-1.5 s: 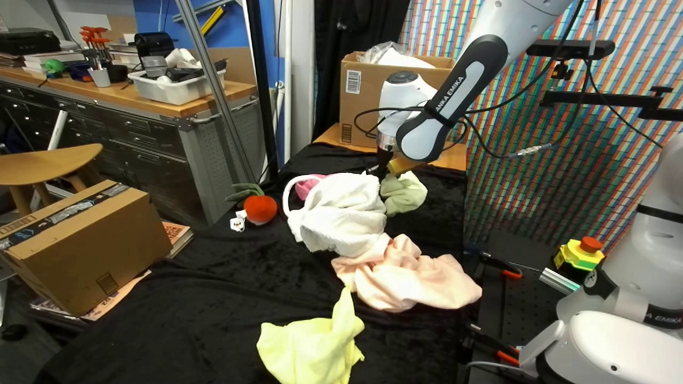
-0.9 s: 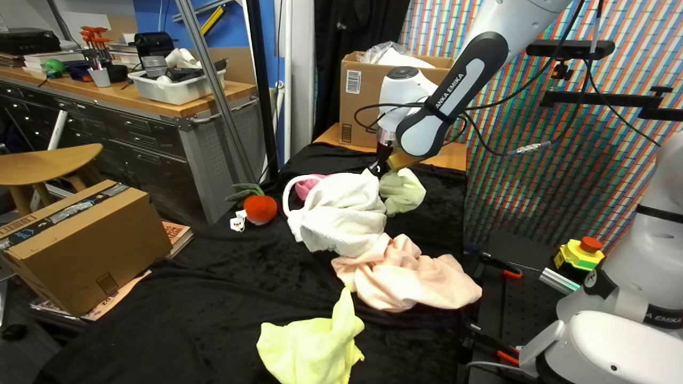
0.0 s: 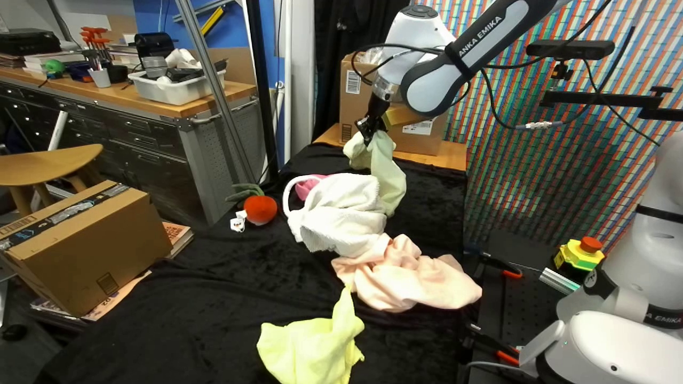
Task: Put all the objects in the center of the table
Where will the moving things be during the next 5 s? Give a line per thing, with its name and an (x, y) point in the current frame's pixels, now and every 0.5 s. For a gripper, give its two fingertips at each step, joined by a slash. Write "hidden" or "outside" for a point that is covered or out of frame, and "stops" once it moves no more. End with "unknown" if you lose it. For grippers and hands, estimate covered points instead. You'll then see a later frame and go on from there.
pale green cloth: (379, 172) (363, 166) (347, 160) (335, 158) (341, 172) (338, 176) (328, 186) stops
gripper: (369, 143)/(367, 144) (350, 106)/(348, 107) (316, 91)/(315, 91) (318, 138)/(318, 139) (331, 153)/(329, 154) (335, 137)/(317, 152) (328, 119)/(301, 139) (310, 124)/(281, 146) (283, 139)/(255, 164) (271, 167)/(244, 192) (270, 186)/(245, 210)

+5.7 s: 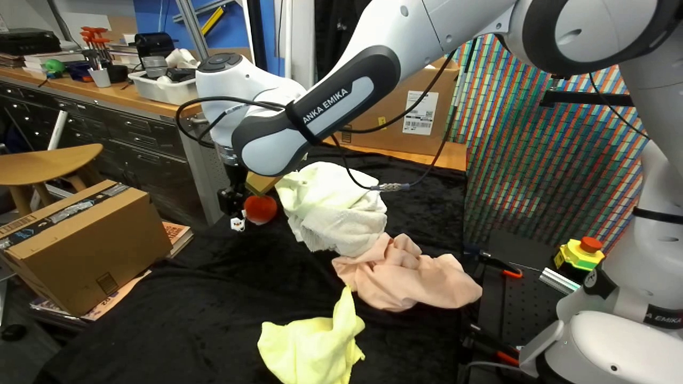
red plush radish with green leaves: (255, 205) (255, 205) (255, 204) (254, 204) (253, 203) (259, 193) (271, 173) (296, 172) (328, 182) (341, 196) (338, 201)
gripper: (265, 193)/(241, 216) (271, 192)/(248, 214) (272, 196)/(250, 217) (267, 204)/(257, 214) (263, 207)/(260, 210) (256, 194)/(253, 197) (268, 172)/(265, 174) (311, 162)/(308, 164) (344, 179)/(341, 181) (345, 203)/(342, 205) (342, 210)/(337, 213)

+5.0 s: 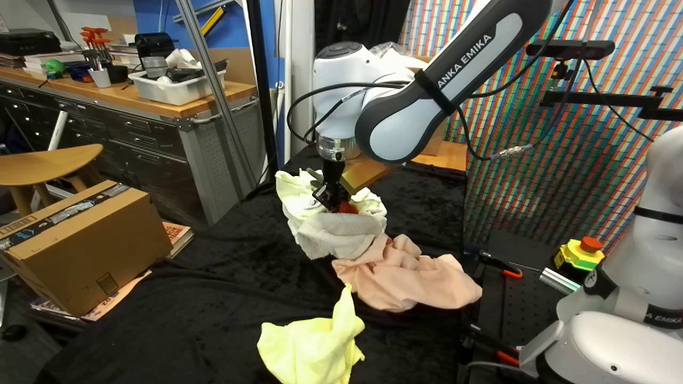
gripper: (342, 210)/(337, 213) (350, 201)/(329, 215) (352, 175)/(325, 194) (344, 188)/(316, 214) (327, 235)/(299, 277) (329, 279)/(307, 332) (320, 309)/(295, 369) (320, 332)/outside (323, 345)/outside (316, 332)/outside (316, 331)/(299, 375)

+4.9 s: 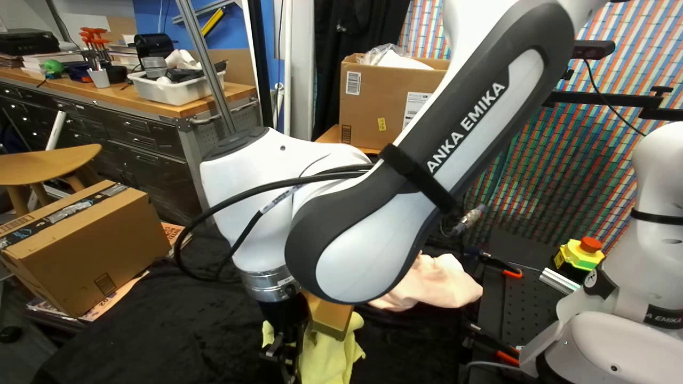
yellow cloth: (316, 348) (314, 346) (308, 331) (297, 298) (304, 233) (332, 177) (343, 191) (344, 195) (341, 193) (338, 192) (334, 195)
gripper: (317, 327)/(297, 379) (311, 339)/(303, 359) (303, 344)/(301, 351) (290, 318)/(286, 323) (294, 228)/(290, 231) (324, 172)/(321, 174) (333, 188)/(330, 190) (340, 189)/(324, 198) (348, 180)/(319, 196) (355, 175)/(324, 190) (364, 163)/(333, 176)

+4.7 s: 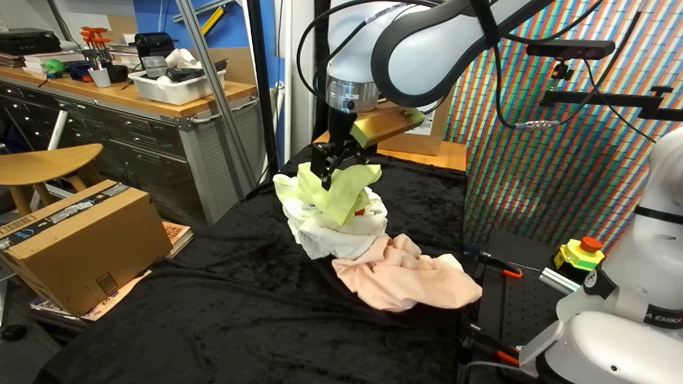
yellow cloth: (337, 192) (332, 196) (300, 230) (257, 276) stops
gripper: (358, 173)/(327, 187) (368, 157)/(336, 169) (388, 163)/(358, 175) (414, 196)/(384, 212) (434, 234)/(406, 256) (447, 258)/(423, 288) (434, 259)/(412, 290) (419, 252)/(397, 282) (408, 250)/(384, 279) (401, 261)/(383, 283) (388, 271)/(383, 277)

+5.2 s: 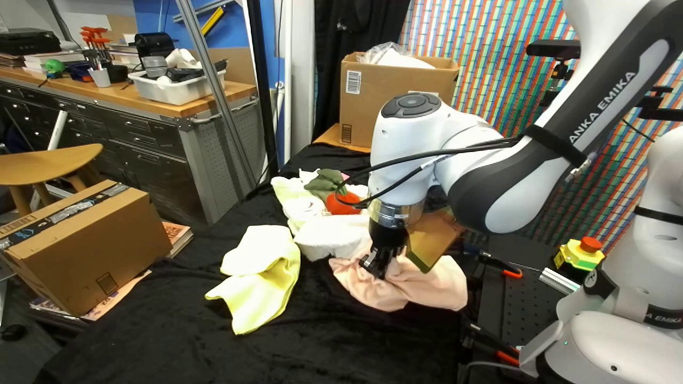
peach pink cloth: (398, 278) (387, 276) (362, 266) (337, 250) (323, 232) (308, 223) (298, 229) (301, 231) (304, 238) (308, 244) (309, 250)
gripper: (383, 273)/(380, 276) (368, 266)/(365, 270) (345, 248)/(342, 251) (324, 230)/(321, 233) (314, 210)/(311, 212) (296, 191)/(292, 192) (281, 204)/(277, 206) (287, 204)/(282, 205) (301, 206)/(283, 211) (319, 199)/(279, 212) (330, 173)/(291, 187)

